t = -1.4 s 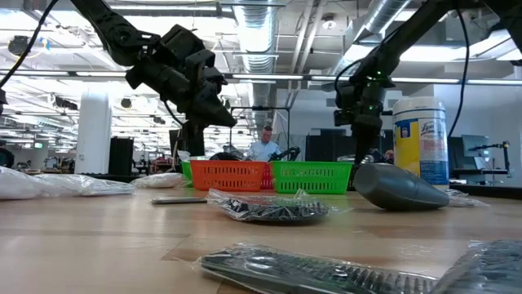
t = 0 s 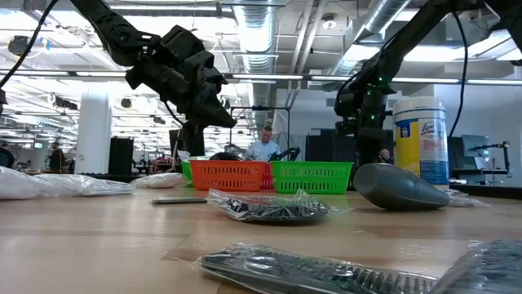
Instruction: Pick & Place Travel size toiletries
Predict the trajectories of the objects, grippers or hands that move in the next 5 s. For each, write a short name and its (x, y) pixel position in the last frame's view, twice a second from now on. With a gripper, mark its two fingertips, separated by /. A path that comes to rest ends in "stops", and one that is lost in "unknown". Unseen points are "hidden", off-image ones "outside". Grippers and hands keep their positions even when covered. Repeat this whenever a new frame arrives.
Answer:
robot's left gripper: (234, 126)/(234, 126) (234, 125)/(234, 125) (234, 125)/(234, 125) (234, 125)/(234, 125) (236, 123)/(236, 123) (243, 120)/(243, 120) (254, 110)/(254, 110) (256, 98)/(256, 98) (257, 94)/(257, 94) (258, 91)/(258, 91) (259, 89)/(259, 89)
robot's right gripper: (362, 174)/(361, 174) (360, 172)/(359, 171) (329, 135)/(330, 134) (318, 118)/(320, 118) (317, 115)/(318, 116) (320, 102)/(319, 106) (339, 54)/(335, 62) (385, 16)/(379, 31) (493, 62)/(478, 81) (477, 159)/(475, 166) (450, 198)/(449, 199)

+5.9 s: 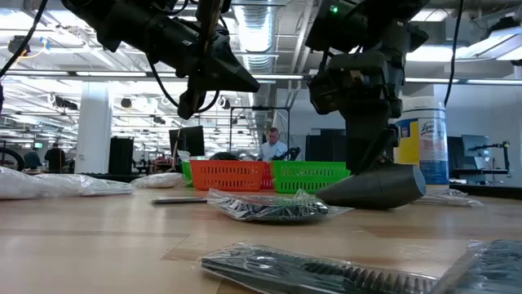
robot's right gripper: (351, 170)/(356, 177) (355, 150)/(355, 160) (361, 96)/(358, 112) (379, 130)/(376, 138) (390, 136)/(385, 144) (388, 138)/(385, 145) (417, 185)/(416, 187) (403, 163)/(401, 165) (379, 130)/(376, 132) (376, 125)/(363, 138) (366, 146)/(351, 154)

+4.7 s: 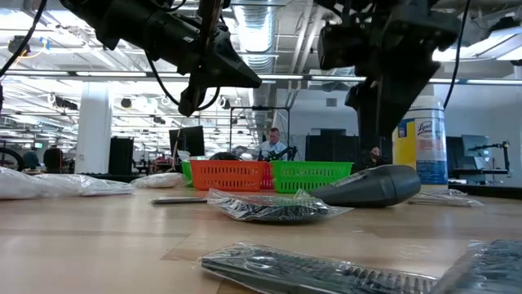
dark grey bottle: (368, 187) (368, 187) (368, 187) (368, 187) (368, 187) (368, 187) (377, 187) (371, 180) (331, 136) (286, 73) hidden
robot's left gripper: (261, 84)/(261, 84) (261, 84)/(261, 84) (261, 84)/(261, 84) (261, 83)/(261, 83) (261, 83)/(261, 83) (261, 84)/(261, 84) (261, 84)/(261, 84) (261, 84)/(261, 84) (260, 83)/(260, 83) (221, 131)/(221, 131) (242, 97)/(242, 97)
robot's right gripper: (381, 138)/(365, 150) (375, 171)/(359, 175) (375, 181)/(359, 183) (390, 199)/(374, 198) (380, 197)/(366, 196) (382, 197)/(372, 196) (395, 198)/(383, 197) (389, 195)/(379, 195) (339, 140)/(335, 147) (282, 53)/(283, 71) outside

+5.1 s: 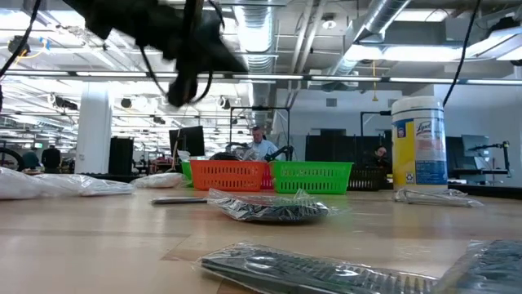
robot's left gripper: (249, 72)/(249, 72) outside outside outside outside outside outside outside outside outside outside

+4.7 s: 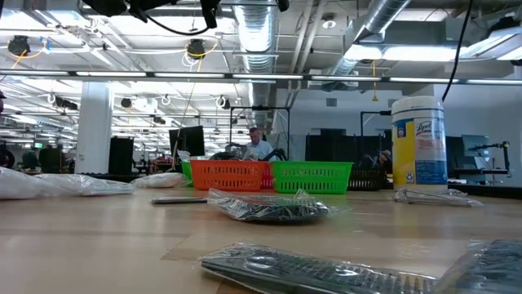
dark grey bottle: hidden hidden hidden hidden hidden (268, 10) (302, 49) (314, 96) (308, 133) (298, 147) hidden
robot's left gripper: outside outside outside outside outside (276, 5)/outside (319, 46)/(322, 30) (325, 108)/(331, 100) (315, 138)/(321, 136) (306, 151)/(311, 151) (303, 158)/(307, 158)
robot's right gripper: outside outside outside outside/(256, 25) (273, 16)/(288, 48) outside/(325, 33) (346, 4)/(359, 39) outside/(383, 6) outside/(385, 5) outside/(383, 7) outside/(382, 7)

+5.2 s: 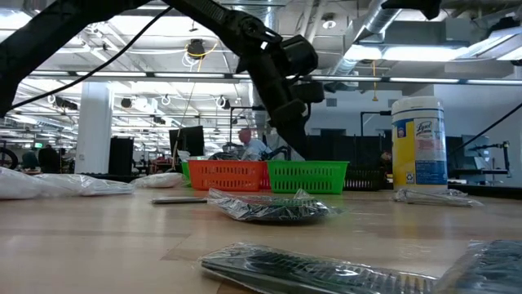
robot's left gripper: (306, 157)/(309, 158) (303, 153)/(306, 157) (310, 136)/(315, 139) (325, 133)/(325, 133) (317, 152)/(317, 152) (311, 166)/(311, 166) (311, 175)/(311, 175) (310, 163)/(310, 163) (314, 103)/(314, 103) (275, 88)/(275, 88) (211, 100)/(211, 100)
robot's right gripper: outside/(382, 7) outside/(382, 7) outside/(382, 8) outside/(382, 8) outside/(382, 9) outside/(375, 17) outside/(375, 16) outside/(375, 16) outside/(375, 15) outside/(359, 12) outside/(317, 19)

